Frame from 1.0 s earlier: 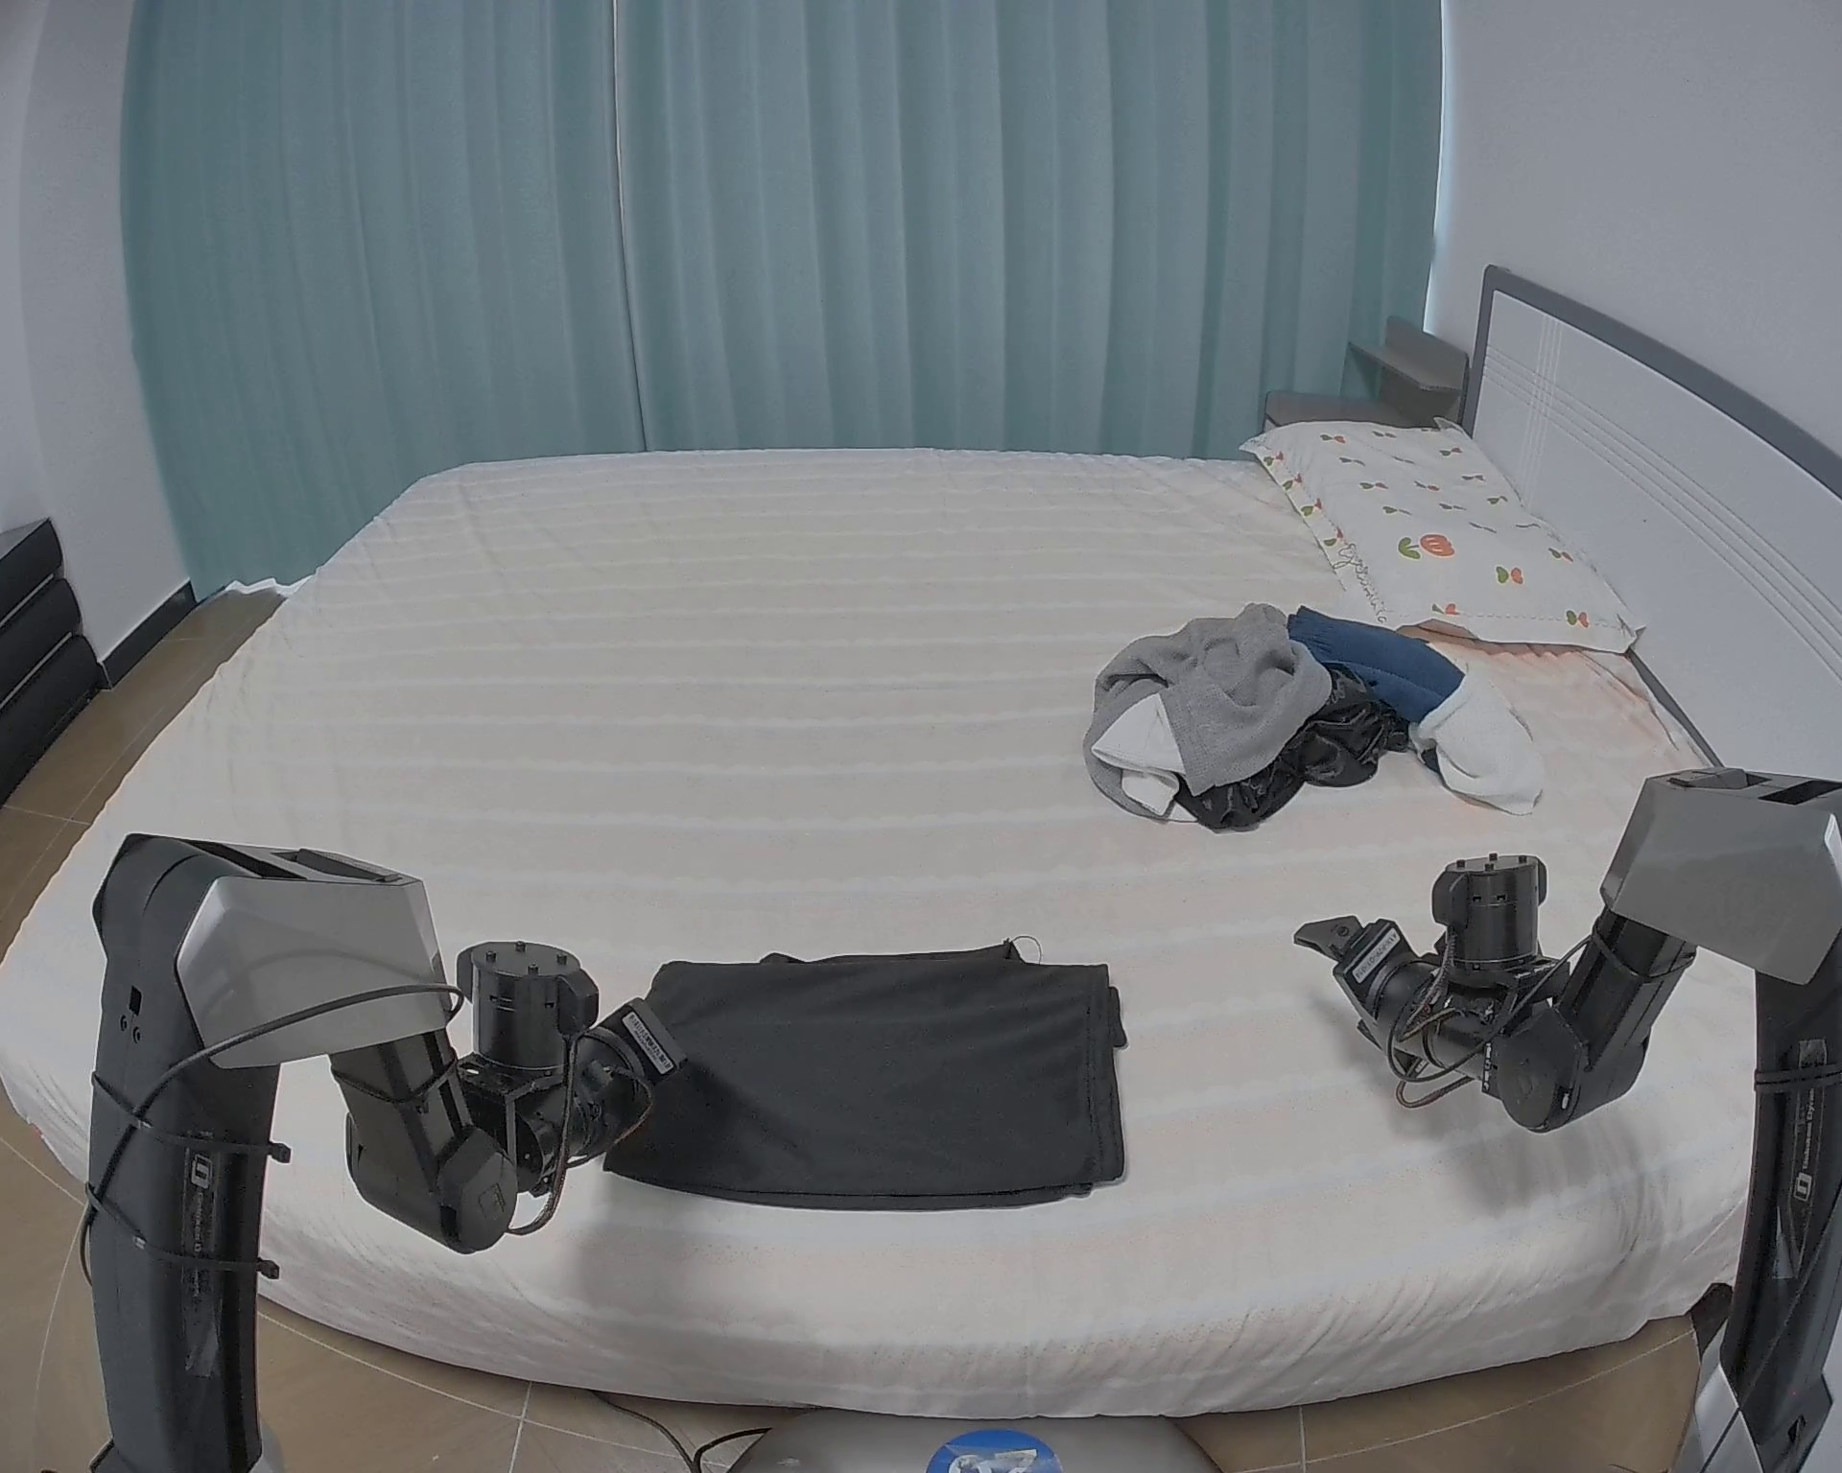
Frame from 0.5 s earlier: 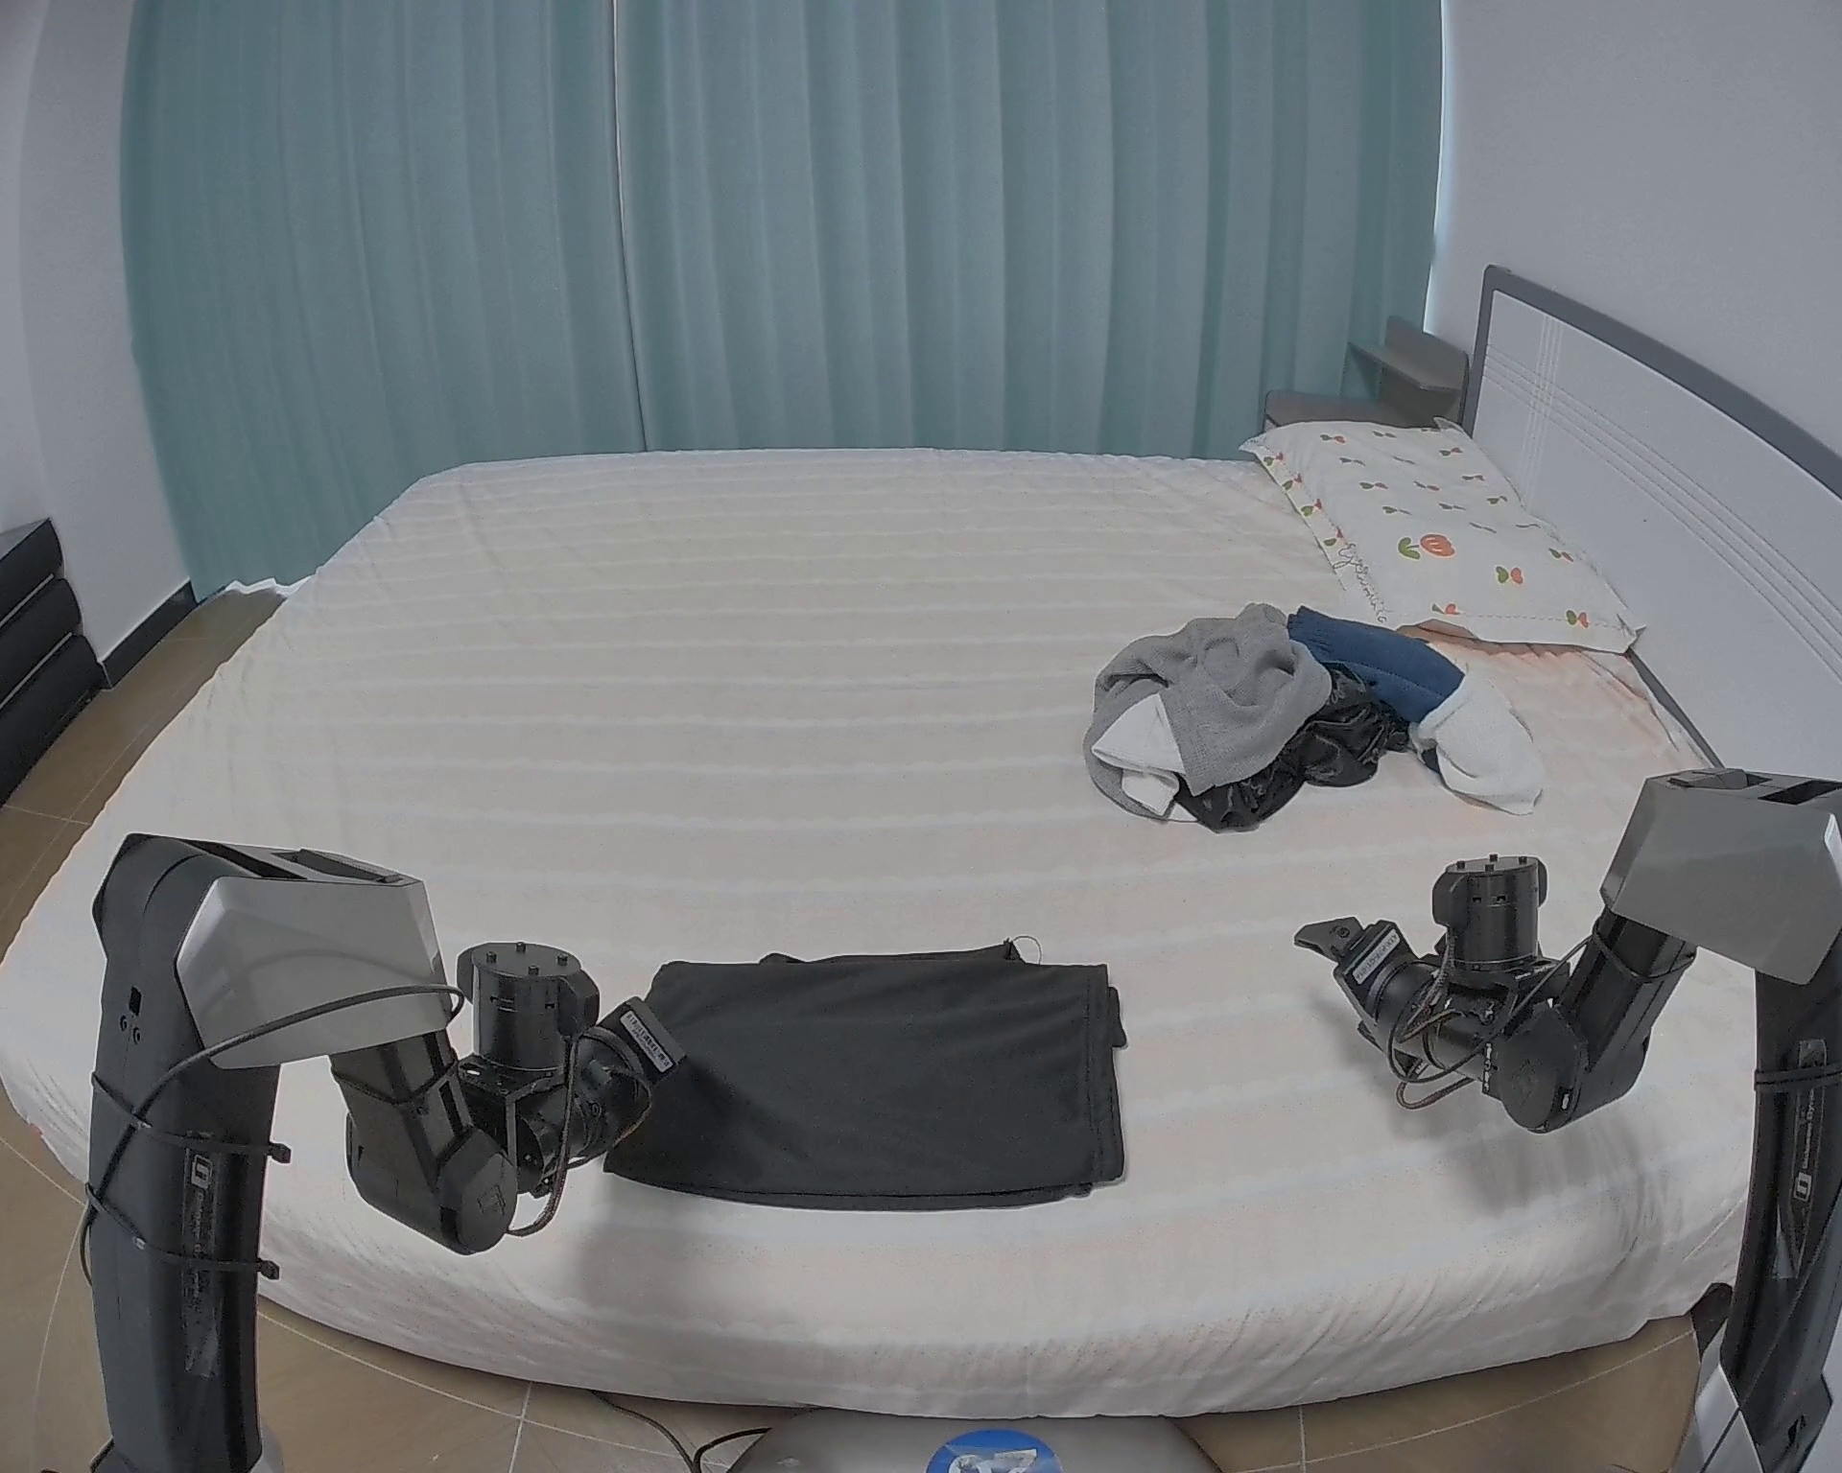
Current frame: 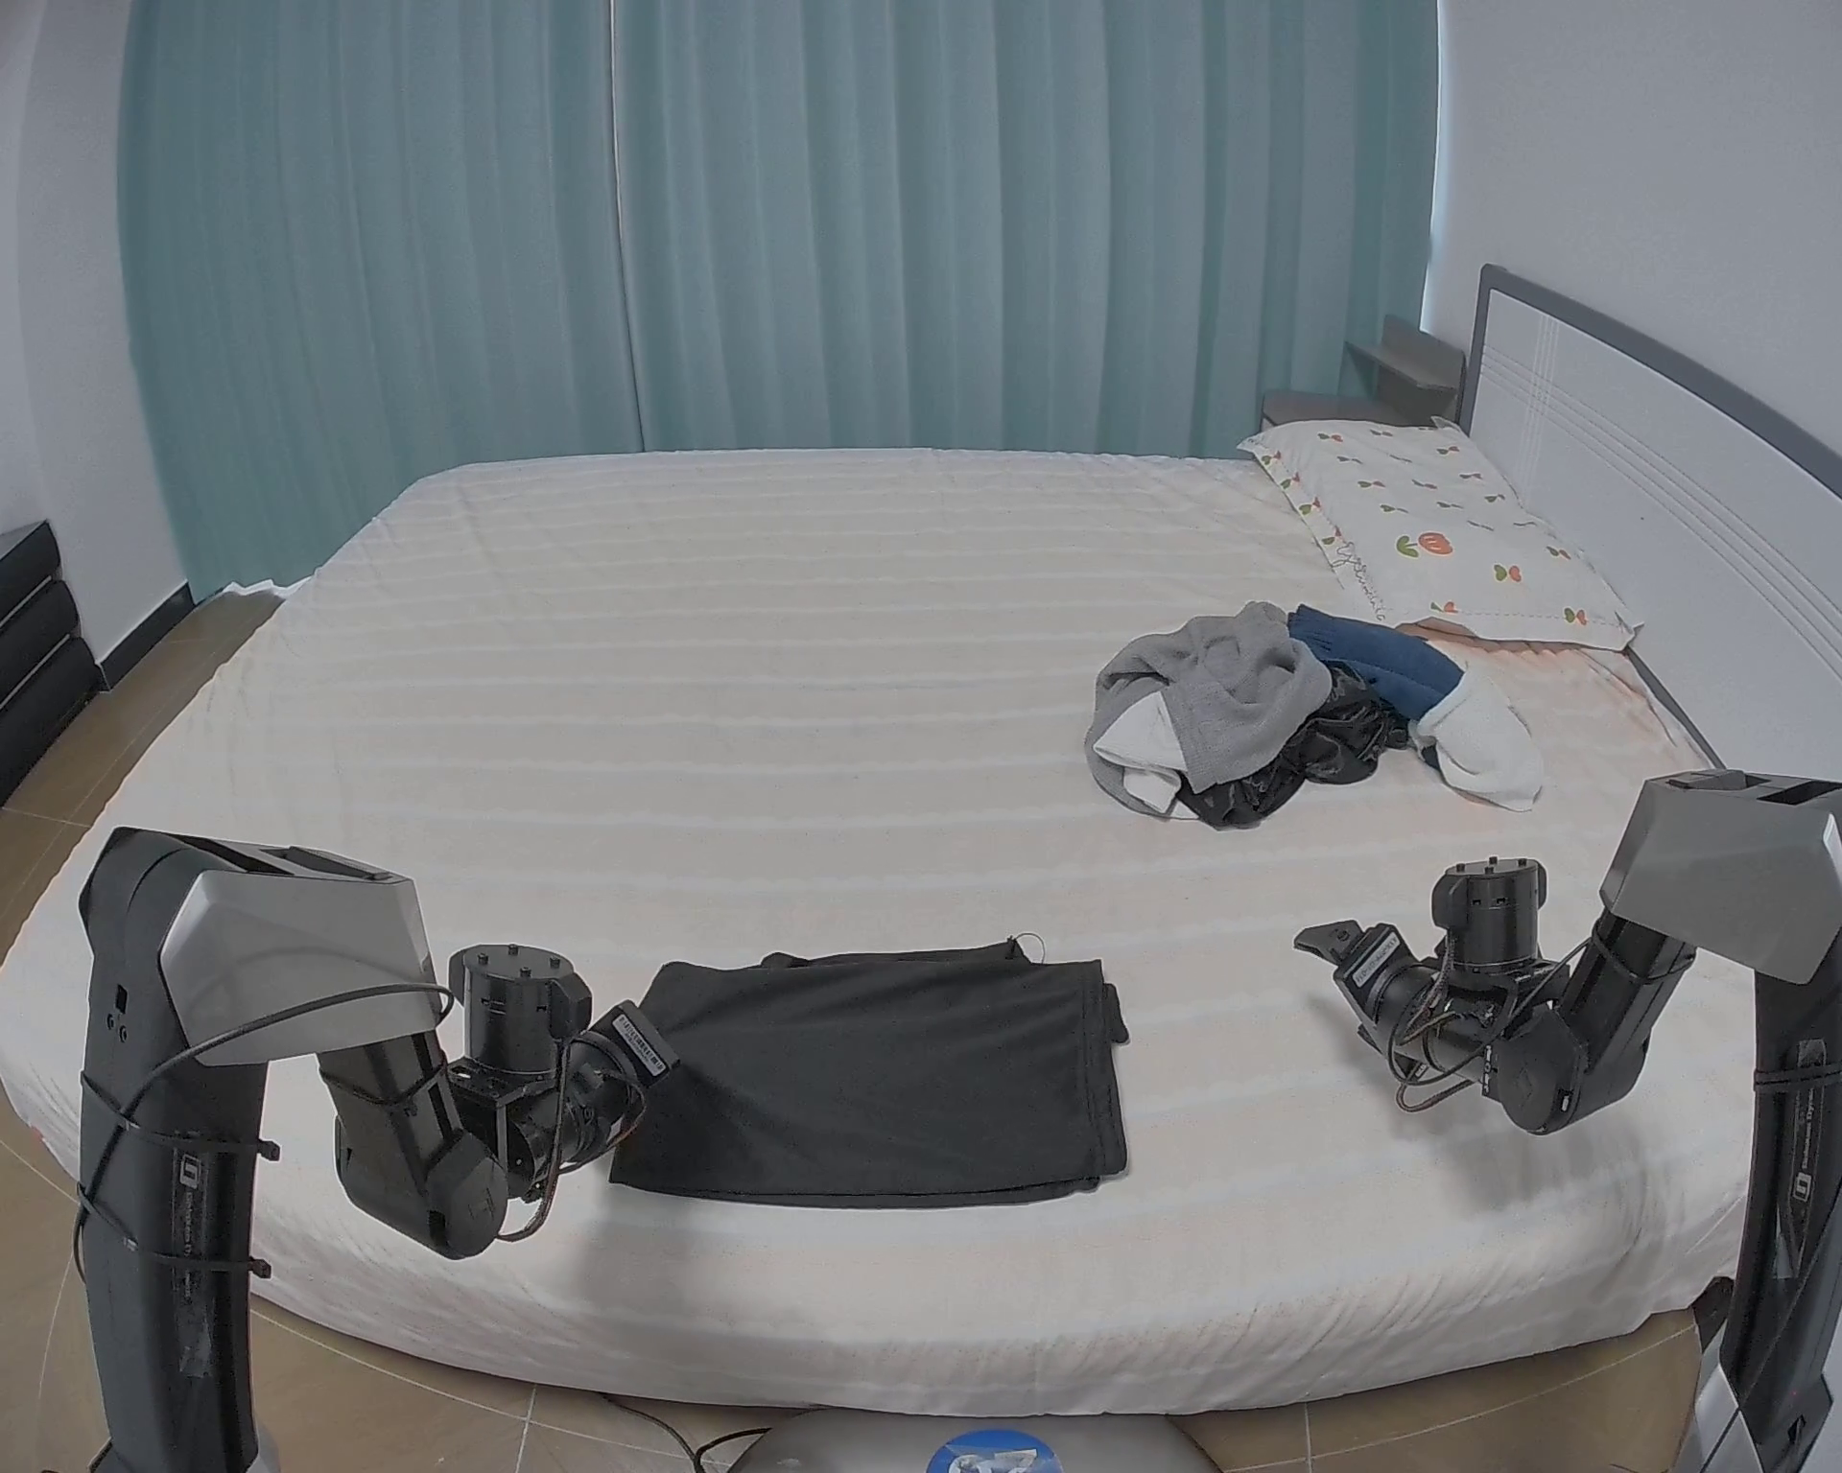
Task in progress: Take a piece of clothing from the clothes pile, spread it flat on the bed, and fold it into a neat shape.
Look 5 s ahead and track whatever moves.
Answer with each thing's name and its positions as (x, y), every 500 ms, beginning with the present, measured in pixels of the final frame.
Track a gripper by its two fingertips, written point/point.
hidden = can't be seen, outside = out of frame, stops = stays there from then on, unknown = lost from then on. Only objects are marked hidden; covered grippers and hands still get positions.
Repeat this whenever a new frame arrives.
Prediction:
robot's left gripper: (644, 1038)/(650, 1033) (639, 1035)/(645, 1030) (635, 1036)/(641, 1031) (635, 1037)/(641, 1031) (643, 1046)/(649, 1041) (604, 1089)/(688, 1018) (572, 1051)/(637, 961) (488, 929)/(548, 829) (355, 876)/(426, 771) (205, 900)/(274, 814) (126, 1116)/(217, 1128)
robot's right gripper: (1308, 929)/(1366, 1016) (1308, 930)/(1366, 1017) (1308, 930)/(1366, 1017) (1306, 932)/(1364, 1019) (1305, 935)/(1364, 1022) (1306, 934)/(1364, 1021) (1314, 957)/(1383, 1035) (1413, 967)/(1499, 1031) (1585, 981)/(1675, 1004) (1695, 1171)/(1783, 1143) (1748, 1209)/(1835, 1168)

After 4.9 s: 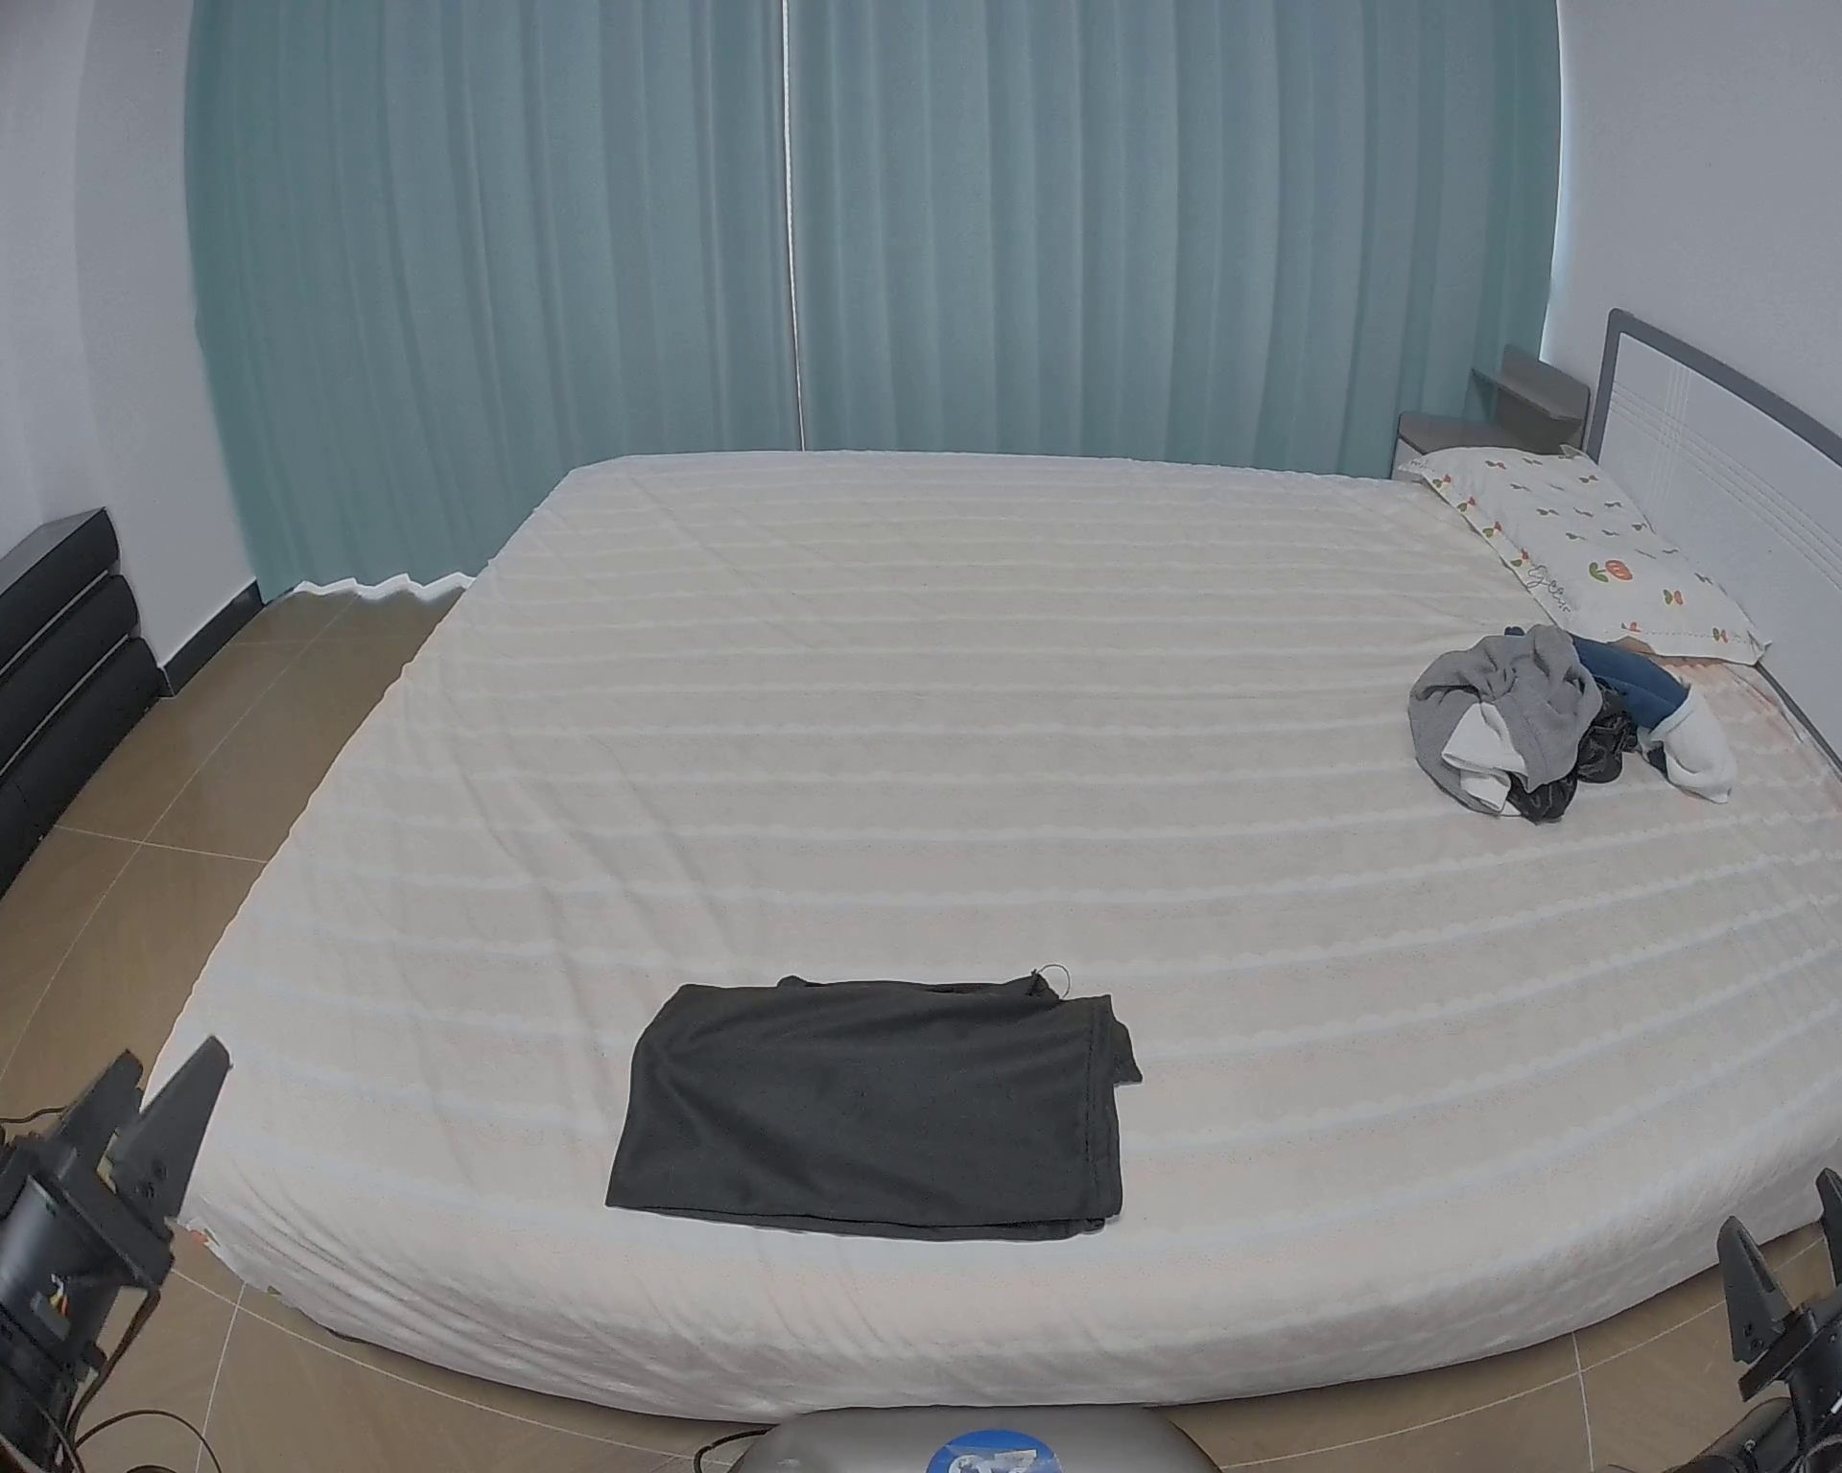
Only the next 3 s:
robot's left gripper: (132, 1065)/(215, 1055) (54, 1171)/(169, 1259) (110, 1230)/(179, 1331) (158, 1254)/(277, 1357) (119, 1232)/(245, 1313) (75, 1211)/(199, 1268) (57, 1209)/(177, 1261)
robot's right gripper: (1741, 1208)/(1827, 1167) (1778, 1190)/outside (1752, 1216)/outside (1746, 1222)/outside (1742, 1226)/outside stops

